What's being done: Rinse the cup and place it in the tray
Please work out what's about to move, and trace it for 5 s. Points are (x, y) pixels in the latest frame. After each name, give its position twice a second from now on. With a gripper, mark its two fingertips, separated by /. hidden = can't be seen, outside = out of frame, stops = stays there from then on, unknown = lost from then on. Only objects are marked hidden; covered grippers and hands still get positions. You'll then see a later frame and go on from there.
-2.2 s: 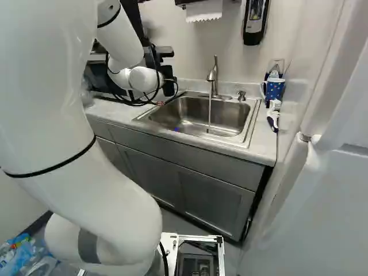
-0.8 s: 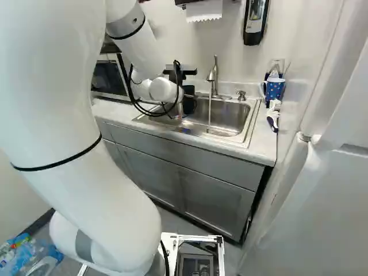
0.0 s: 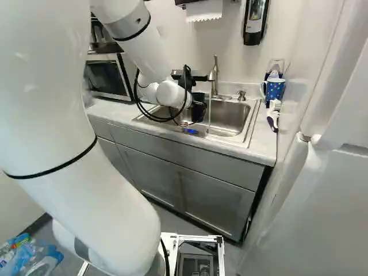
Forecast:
dark blue cup: (198, 108) (205, 108) (210, 108) stops
black robot gripper: (192, 103)/(205, 105) (199, 104)/(212, 106) (204, 105)/(217, 106) stops

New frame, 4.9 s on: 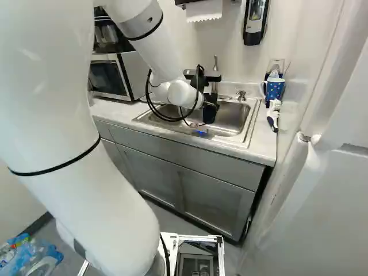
dark blue cup: (210, 108) (210, 108) (210, 108) (210, 108) (210, 108) (205, 108) (197, 103) (188, 97) (186, 90) (183, 84) (183, 80)
black robot gripper: (204, 105)/(217, 106) (204, 105)/(217, 106) (204, 105)/(217, 106) (204, 105)/(217, 106) (204, 105)/(217, 106) (200, 104)/(213, 105) (191, 99)/(204, 100) (182, 93)/(195, 94) (180, 86)/(193, 87) (178, 79)/(191, 80) (177, 76)/(190, 78)

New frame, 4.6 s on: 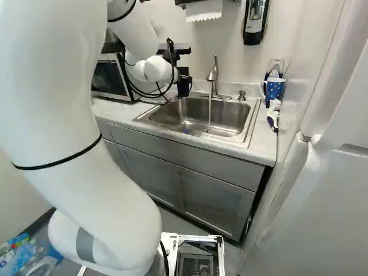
dark blue cup: (183, 82) (182, 80) (182, 77) (182, 75) (182, 75) (182, 74) stops
black robot gripper: (177, 78)/(190, 79) (177, 75)/(190, 78) (177, 73)/(190, 77) (177, 71)/(189, 76) (178, 69)/(189, 79) (179, 68)/(187, 81) (181, 67)/(185, 81) (183, 67)/(183, 82) (184, 67)/(181, 81) stops

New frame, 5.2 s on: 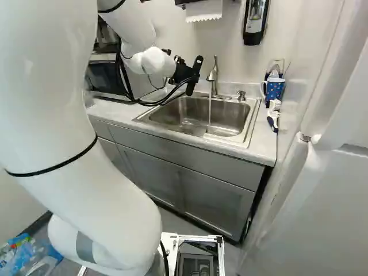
black robot gripper: (186, 67)/(179, 81) (185, 67)/(180, 81) (185, 67)/(181, 81) (183, 67)/(182, 81) (181, 67)/(184, 81) (180, 68)/(186, 80) (178, 68)/(188, 79) (177, 70)/(189, 77) (176, 71)/(190, 74) (175, 71)/(189, 72) (172, 71)/(186, 71)

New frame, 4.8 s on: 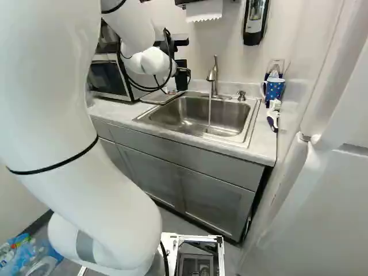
dark blue cup: (181, 75) (173, 75) (167, 75) (164, 76) (161, 78) (161, 81) (161, 84) stops
black robot gripper: (175, 71)/(189, 71) (167, 71)/(181, 71) (161, 71)/(174, 72) (158, 73)/(172, 73) (156, 74)/(169, 75) (155, 76)/(169, 77) (155, 79)/(172, 80) (154, 79)/(173, 80) (152, 76)/(173, 77) (152, 71)/(173, 72) (153, 66)/(174, 67)

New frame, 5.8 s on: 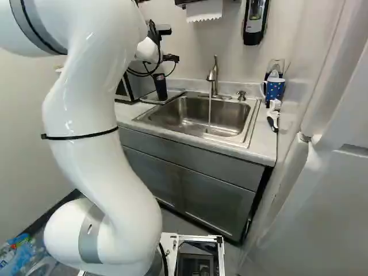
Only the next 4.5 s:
black robot gripper: (158, 58)/(178, 59) (164, 51)/(185, 52) (170, 44)/(192, 45) (178, 39)/(200, 40) (187, 35)/(209, 37) (195, 32)/(216, 34) (195, 37)/(217, 38) (195, 42)/(217, 43) (195, 43)/(217, 45) (197, 44)/(219, 46)

